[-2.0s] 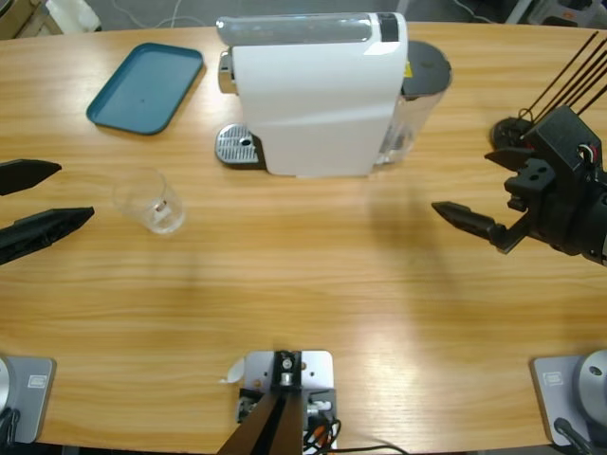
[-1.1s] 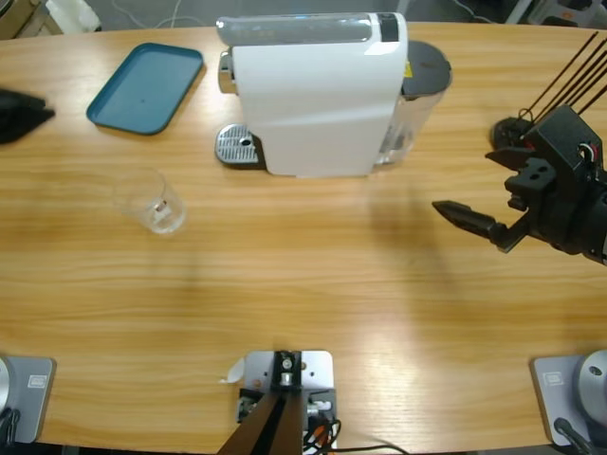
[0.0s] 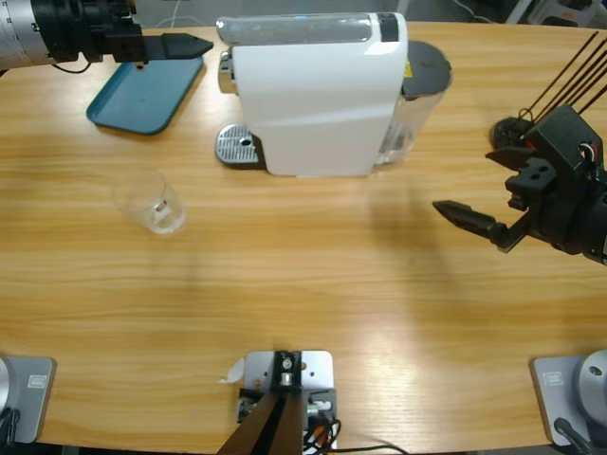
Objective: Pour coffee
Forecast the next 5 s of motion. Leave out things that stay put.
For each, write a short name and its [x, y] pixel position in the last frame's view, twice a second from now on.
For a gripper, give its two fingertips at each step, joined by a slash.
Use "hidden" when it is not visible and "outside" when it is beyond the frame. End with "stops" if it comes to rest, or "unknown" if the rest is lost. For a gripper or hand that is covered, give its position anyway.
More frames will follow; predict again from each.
silver coffee machine lid lever: [294, 29] [294, 29] [294, 28] [294, 27] [338, 13] [356, 8] stops
left gripper: [213, 45]/[211, 0] [219, 37]/[222, 4] [221, 36]/[226, 12] [224, 35]/[230, 20] outside outside outside [158, 206]/[108, 185] [168, 203]/[116, 185] [178, 197]/[127, 180] [187, 188]/[138, 173]
right gripper: [432, 203]/[485, 155] [432, 203]/[485, 155] [432, 202]/[485, 155] [432, 202]/[485, 155] [432, 202]/[485, 155] [431, 204]/[484, 156] [428, 206]/[484, 157] [425, 209]/[483, 157] [423, 211]/[480, 159] stops

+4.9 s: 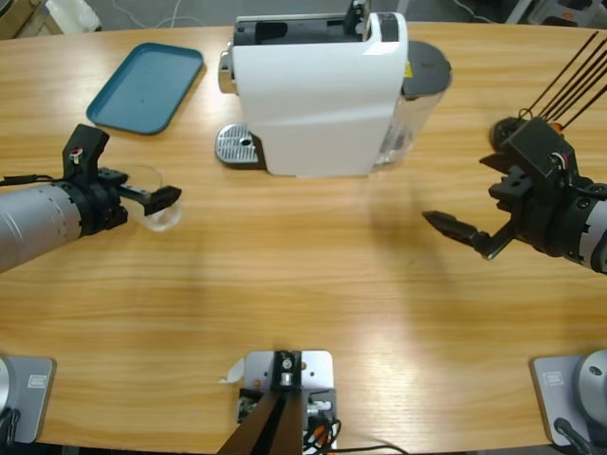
clear glass cup: [146, 198] [171, 184] [178, 154] [168, 167] [163, 197] [164, 203] stops
left gripper: [182, 191]/[133, 176] [205, 179]/[160, 158] [211, 151]/[170, 129] [199, 162]/[162, 145] [198, 193]/[157, 171] [146, 179]/[103, 150] [106, 172]/[64, 146] [84, 163]/[42, 141] stops
right gripper: [421, 213]/[478, 161] [420, 215]/[476, 163] [419, 215]/[475, 163] [419, 214]/[475, 163] [419, 214]/[475, 163] [473, 169]/[527, 136] [533, 130]/[556, 123] [535, 130]/[547, 126] [531, 133]/[542, 129] [532, 137]/[541, 127] [542, 141]/[544, 119]

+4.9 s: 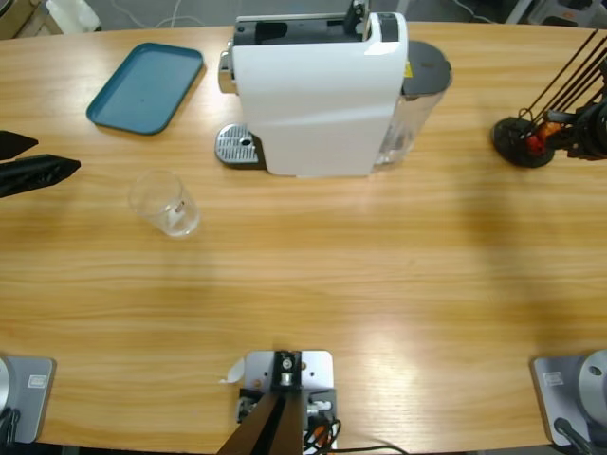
orange coffee capsule: [551, 130] [551, 132] [550, 133] [550, 134] [551, 132] [552, 131] [552, 130] [542, 183] [528, 220] [506, 223] [490, 217]
right gripper: [544, 142]/[544, 118] [534, 137]/[542, 126] [530, 133]/[541, 127] [530, 131]/[541, 126] [533, 134]/[543, 122] [538, 138]/[547, 118] [539, 138]/[544, 118] [570, 130]/[573, 105] [571, 123]/[578, 104] [535, 129]/[548, 123] [520, 143]/[530, 135]

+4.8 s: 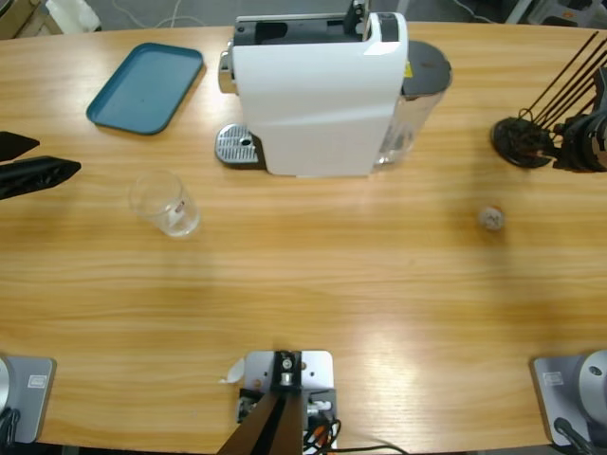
orange coffee capsule: [491, 218] [489, 216] [487, 215] [490, 217] [493, 219] [491, 217] [488, 215] [485, 211] [482, 206] stops
red coffee capsule: hidden hidden hidden hidden [536, 143] [540, 138] [543, 133] [571, 107] [600, 73] hidden [491, 72]
left gripper: [82, 166]/[41, 143] [82, 167]/[41, 144] [83, 168]/[42, 145] [83, 168]/[42, 145] [83, 168]/[43, 145] [83, 168]/[43, 146] [83, 169]/[44, 146] [83, 169]/[44, 146] [88, 171]/[48, 148] [92, 173]/[52, 150] [96, 175]/[56, 152]
right gripper: [521, 142]/[531, 135] [519, 143]/[529, 135] [518, 144]/[528, 135] [518, 143]/[527, 135] [519, 142]/[528, 132] [527, 141]/[533, 126] [535, 139]/[537, 120] [563, 115]/[568, 89] [596, 80]/[603, 57] outside [498, 100]/[516, 63]

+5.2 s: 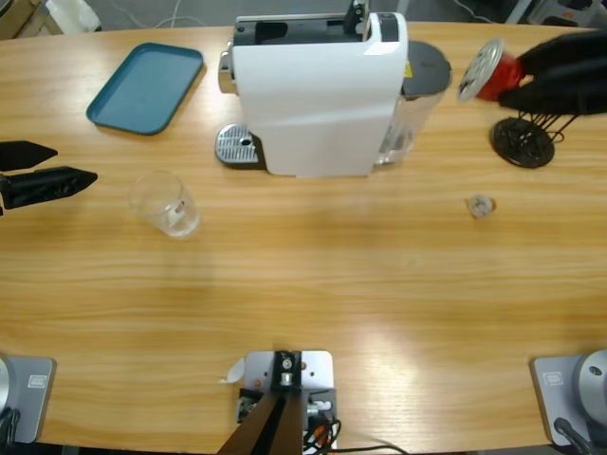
red coffee capsule: [491, 72] [262, 60] [262, 47] [262, 33] [263, 22] [264, 21] [266, 19] hidden hidden hidden hidden
right gripper: [498, 100]/[516, 63] [279, 83]/[279, 38] [277, 65]/[276, 30] [275, 48]/[273, 22] [274, 33]/[270, 16] [275, 31]/[271, 14] [276, 30]/[271, 13] [272, 36]/[268, 16] [265, 47]/[262, 23] outside outside

